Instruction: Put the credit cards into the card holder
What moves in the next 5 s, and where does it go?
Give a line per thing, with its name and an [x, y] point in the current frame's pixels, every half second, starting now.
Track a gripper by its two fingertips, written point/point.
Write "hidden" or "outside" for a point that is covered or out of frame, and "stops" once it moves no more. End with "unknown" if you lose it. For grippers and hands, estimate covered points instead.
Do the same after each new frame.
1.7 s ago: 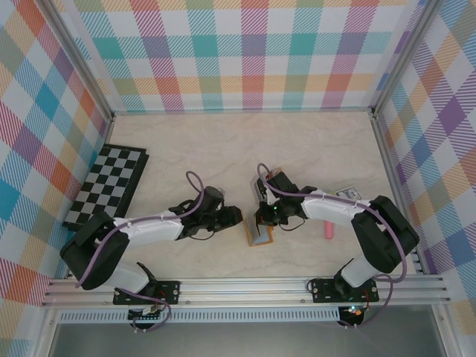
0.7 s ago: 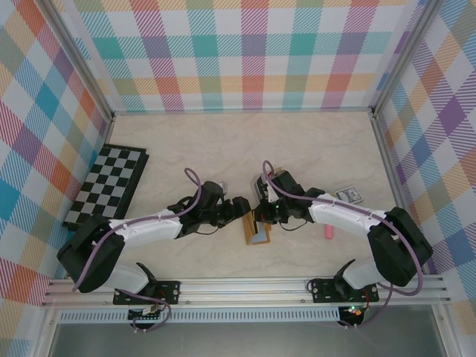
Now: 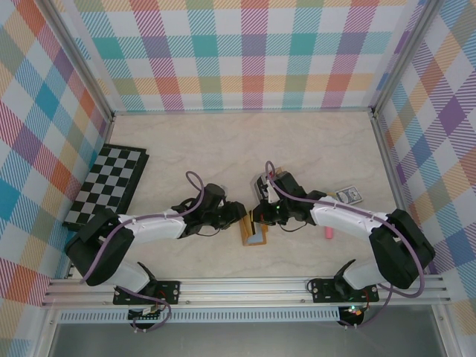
robot's left gripper: [239, 218]/[246, 214] [234, 221]/[235, 221] [236, 222]/[237, 222] [237, 222]/[239, 221] [237, 222]/[239, 221] [237, 222]/[239, 221] [234, 223]/[239, 221] [236, 224]/[236, 224] stops
robot's right gripper: [252, 219]/[252, 219] [254, 222]/[254, 222] [263, 221]/[263, 221] [264, 220]/[264, 220] [262, 221]/[262, 221] [259, 222]/[259, 222] [260, 222]/[260, 222] [262, 223]/[262, 223] [262, 225]/[262, 225] [259, 222]/[259, 222] [258, 222]/[258, 222]

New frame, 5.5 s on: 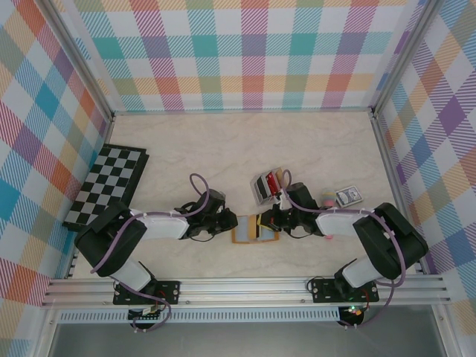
gold card with black stripe: [254, 227] [254, 227] [252, 228] [248, 228] [249, 229] [248, 229] [246, 229] [244, 230] [243, 230] [246, 230] [248, 230]
robot's right gripper: [258, 223]/[258, 223] [259, 224]/[259, 224] [256, 224]/[256, 224] [251, 225]/[253, 226] [256, 226]/[258, 226] [252, 227]/[254, 228] [256, 229]/[257, 229] [250, 229]/[252, 229] [265, 229]/[268, 229] [273, 228]/[277, 228] [271, 203]/[281, 203]

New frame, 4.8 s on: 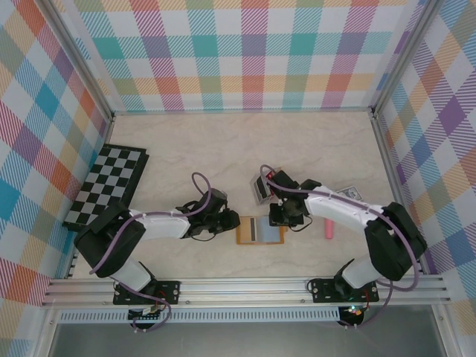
black credit card: [263, 187] [263, 187] [263, 187] [264, 188] [265, 189] [267, 188] [267, 188] [269, 187] [270, 184] [271, 175] [264, 174]
robot's left gripper: [233, 223]/[238, 222] [233, 196]/[242, 193] [234, 190]/[242, 183] [237, 186]/[245, 178] [236, 185]/[244, 178] [236, 185]/[244, 178] [236, 185]/[244, 178] [237, 185]/[244, 178] [236, 187]/[244, 179] [242, 182]/[249, 172] [256, 176]/[260, 170]
robot's right gripper: [274, 223]/[281, 223] [273, 180]/[281, 180] [262, 181]/[269, 179] [260, 187]/[268, 184] [264, 185]/[271, 182] [266, 184]/[271, 181] [267, 183]/[271, 181] [268, 182]/[271, 181] [267, 179]/[267, 179] [275, 169]/[275, 169] [269, 172]/[269, 172]

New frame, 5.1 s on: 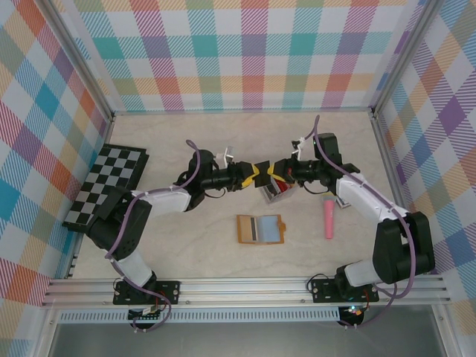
gold card with black stripe: [248, 230] [248, 230] [249, 230] [250, 230] [251, 230] [253, 231] [257, 231] [259, 231] [258, 231] [255, 231] [253, 231]
black credit card: [262, 174] [259, 199] [256, 219] [256, 225] [257, 227] [260, 229] [266, 229] [270, 229] stops
robot's left gripper: [257, 177]/[259, 172] [254, 186]/[254, 186] [249, 221]/[249, 221] [252, 223]/[252, 223] [253, 225]/[253, 225] [255, 227]/[255, 227] [262, 228]/[264, 227] [261, 228]/[262, 228] [267, 228]/[268, 228] [261, 229]/[267, 228] [254, 229]/[260, 228]
robot's right gripper: [269, 172]/[269, 172] [271, 184]/[276, 187] [273, 220]/[287, 223] [273, 223]/[283, 224] [274, 222]/[284, 224] [274, 223]/[284, 225] stops

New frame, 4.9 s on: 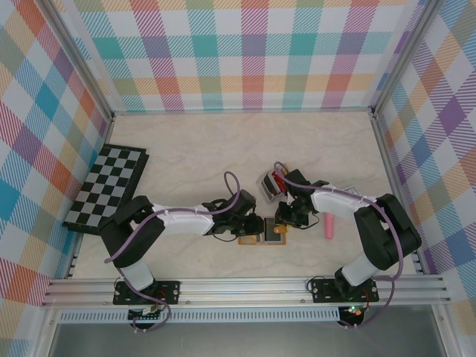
gold card with black stripe: [253, 231] [253, 231] [251, 231] [250, 231] [249, 231] [250, 231] [250, 231] [250, 231] [248, 230] [243, 228] [243, 228]
robot's left gripper: [255, 229]/[261, 228] [262, 222]/[265, 222] [262, 228]/[265, 228] [264, 229]/[268, 229] [260, 226]/[264, 226] [257, 228]/[260, 228] [256, 229]/[258, 229] [255, 228]/[257, 228] [254, 227]/[255, 227] [251, 213]/[259, 212] [255, 189]/[265, 185]
robot's right gripper: [278, 223]/[284, 225] [278, 223]/[284, 225] [278, 223]/[284, 225] [277, 223]/[285, 225] [273, 224]/[288, 224] [279, 227]/[293, 226] [293, 227]/[300, 227] [295, 228]/[300, 228] [295, 222]/[305, 223] [296, 187]/[308, 190] [291, 175]/[303, 177]

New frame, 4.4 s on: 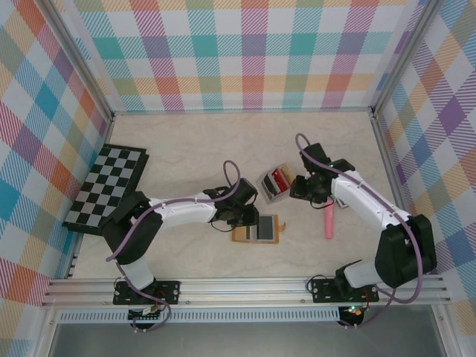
robot's left gripper: [250, 220]/[255, 220] [254, 188]/[264, 184] [259, 188]/[269, 183] [262, 188]/[268, 185] [256, 188]/[261, 186] stops
robot's right gripper: [295, 194]/[306, 197] [291, 175]/[303, 177] [291, 175]/[303, 177] [292, 174]/[305, 175] [284, 177]/[296, 176] [284, 180]/[297, 178] [286, 179]/[296, 176] stops

